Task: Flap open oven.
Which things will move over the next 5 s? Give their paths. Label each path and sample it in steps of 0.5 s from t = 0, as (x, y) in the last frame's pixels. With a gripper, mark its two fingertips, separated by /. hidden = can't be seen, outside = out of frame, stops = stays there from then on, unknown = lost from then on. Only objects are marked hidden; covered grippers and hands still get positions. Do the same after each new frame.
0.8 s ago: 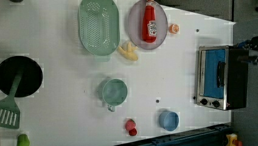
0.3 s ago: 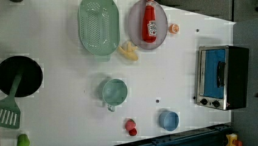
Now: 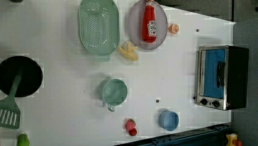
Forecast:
blue oven door with black handle: (213, 73) (213, 73) (213, 73) (213, 73) (213, 73) (213, 73) (213, 73) (213, 73) (211, 73) (202, 73) (194, 73)
robot gripper: outside (249, 101)/(247, 97) (255, 96)/(253, 91) (253, 85)/(251, 83) (243, 79)/(242, 78) (226, 78)/(226, 76) (223, 78)/(223, 76) (220, 77)/(220, 75) (212, 76)/(212, 74) (195, 75)/(195, 73) (183, 75)/(183, 72)

